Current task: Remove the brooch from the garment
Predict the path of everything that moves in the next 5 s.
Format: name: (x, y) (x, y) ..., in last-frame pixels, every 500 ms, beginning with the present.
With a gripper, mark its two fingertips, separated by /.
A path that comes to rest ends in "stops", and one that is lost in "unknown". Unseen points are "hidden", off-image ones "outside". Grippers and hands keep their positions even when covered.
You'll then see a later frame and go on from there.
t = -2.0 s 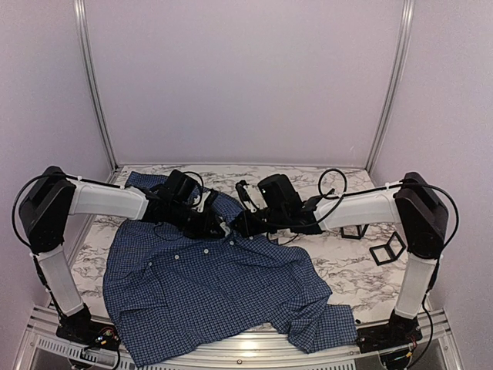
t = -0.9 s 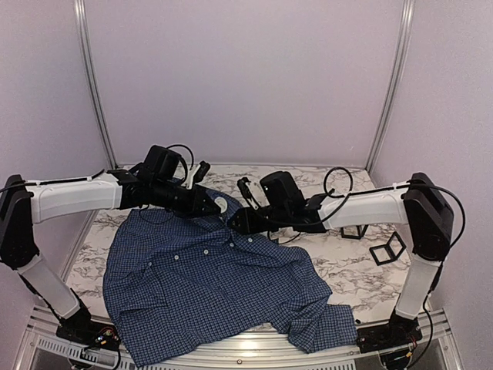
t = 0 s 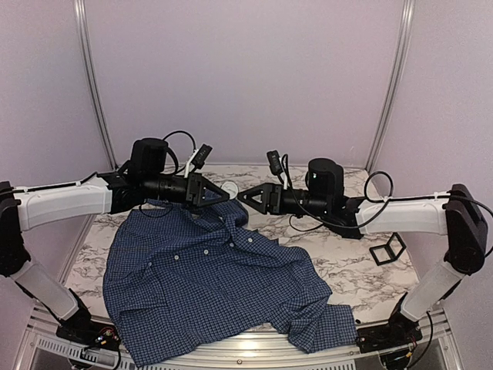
round blue patterned brooch: (230, 190) (233, 190) (233, 190) (233, 191) (233, 192) (233, 191) (233, 190) (234, 193) (236, 196) (231, 173) (227, 158)
left gripper: (230, 195)/(229, 197) (234, 195)/(233, 197) (234, 196)/(233, 198) (234, 196)/(233, 199) (234, 197)/(233, 199) (235, 196)/(234, 199) (235, 196)/(234, 198) (236, 199)/(235, 201) (236, 202)/(236, 204) (232, 179)/(231, 182) (226, 163)/(225, 165)
right gripper: (237, 194)/(237, 197) (236, 189)/(236, 192) (235, 189)/(235, 193) (234, 190)/(234, 193) (233, 190)/(233, 193) (233, 189)/(233, 192) (233, 187)/(233, 190) (233, 186)/(233, 189) (233, 183)/(233, 186) (245, 164)/(245, 167) (251, 155)/(251, 158)

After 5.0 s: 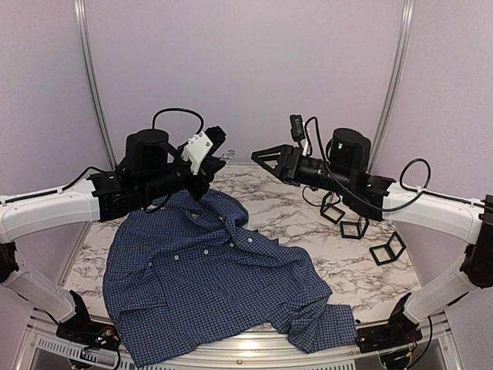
round blue patterned brooch: (227, 156) (227, 155) (231, 160) (232, 164) (232, 164) (231, 165) (261, 175) (327, 211) (363, 227) (378, 241) (383, 251)
left gripper: (226, 161)/(225, 163) (222, 156)/(223, 159) (224, 159)/(226, 161) (225, 161)/(227, 163) (224, 160)/(227, 162) (218, 152)/(230, 174) (189, 145)/(212, 163) (192, 190)/(215, 183) (185, 187)/(204, 187) (183, 185)/(198, 188) (183, 185)/(195, 188)
right gripper: (252, 154)/(252, 157) (251, 141)/(251, 145) (242, 149)/(246, 156) (238, 154)/(242, 161) (237, 158)/(238, 163) (236, 160)/(237, 163) (266, 171)/(266, 174) (330, 209)/(331, 213) (365, 223)/(366, 227) (378, 237)/(380, 240) (382, 246)/(385, 249)

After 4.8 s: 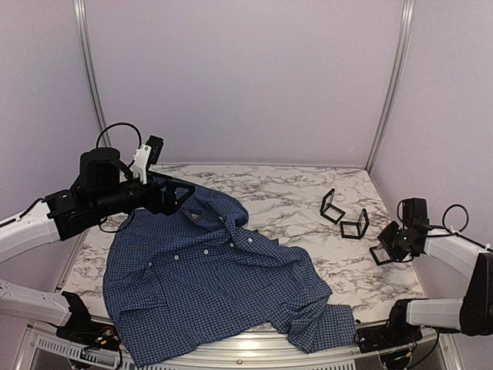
left gripper: (183, 185)/(195, 188) (183, 185)/(195, 189) (184, 186)/(195, 190) (184, 187)/(196, 191) (184, 187)/(196, 191) (186, 187)/(198, 192) (188, 190)/(201, 194) (195, 196)/(207, 202) (194, 192)/(208, 203) (189, 192)/(204, 206) (189, 196)/(205, 210)
right gripper: (382, 246)/(384, 248) (383, 247)/(385, 250) (383, 248)/(385, 251) (383, 248)/(386, 252) (382, 243)/(389, 255) (381, 240)/(389, 251) (376, 237)/(384, 246) (349, 225)/(358, 231) (301, 209)/(308, 217) (244, 200)/(250, 209) (235, 211)/(240, 219)

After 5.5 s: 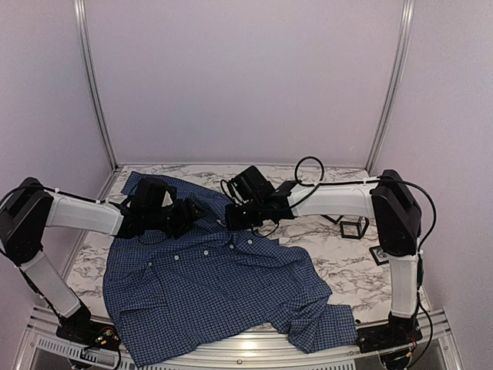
round white brooch: (220, 222) (214, 222) (213, 222) (213, 222) (212, 221) (213, 219) (215, 220) (217, 217) (219, 214) stops
left gripper: (190, 200)/(206, 214) (193, 207)/(208, 218) (205, 216)/(213, 222) (213, 221)/(216, 225) (214, 222)/(215, 224) (213, 221)/(213, 224) (214, 221)/(215, 224) (216, 219)/(216, 221) (218, 216)/(218, 219) stops
right gripper: (226, 222)/(230, 229) (221, 225)/(224, 229) (220, 226)/(222, 229) (220, 226)/(222, 229) (220, 226)/(222, 229) (222, 225)/(224, 228) (228, 227)/(230, 230) (228, 222)/(230, 225) (227, 215)/(228, 218) (225, 210)/(226, 213) (223, 210)/(225, 213)

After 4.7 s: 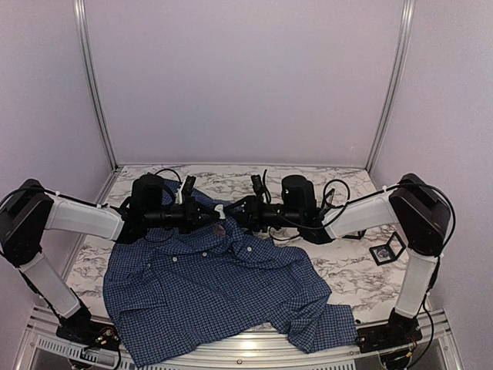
right gripper: (223, 209)/(225, 212) (223, 211)/(225, 214) (223, 211)/(225, 214) (223, 209)/(225, 212) (224, 209)/(226, 212) (224, 210)/(226, 213) (226, 210)/(227, 214) (229, 211)/(231, 214) (226, 215)/(228, 218) (225, 218)/(227, 222) (226, 220)/(228, 224)

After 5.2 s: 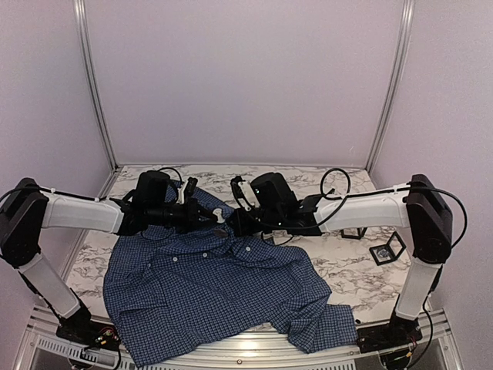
round white brooch: (218, 215) (218, 217) (218, 218) (217, 217) (212, 210) (211, 204) (217, 199) (225, 190) (230, 186) (232, 188) (234, 189)
left gripper: (218, 217)/(217, 220) (217, 219)/(217, 221) (218, 220)/(218, 223) (217, 219)/(216, 222) (212, 212)/(211, 215) (211, 207)/(210, 209) (216, 202)/(215, 204) (223, 193)/(222, 195) (227, 189)/(227, 192) (230, 191)/(229, 193) (232, 192)/(232, 194)
right gripper: (226, 221)/(229, 225) (225, 219)/(227, 223) (225, 219)/(227, 223) (225, 219)/(227, 223) (223, 218)/(225, 221) (219, 210)/(221, 213) (222, 200)/(222, 203) (234, 195)/(234, 198) (236, 189)/(236, 192) stops

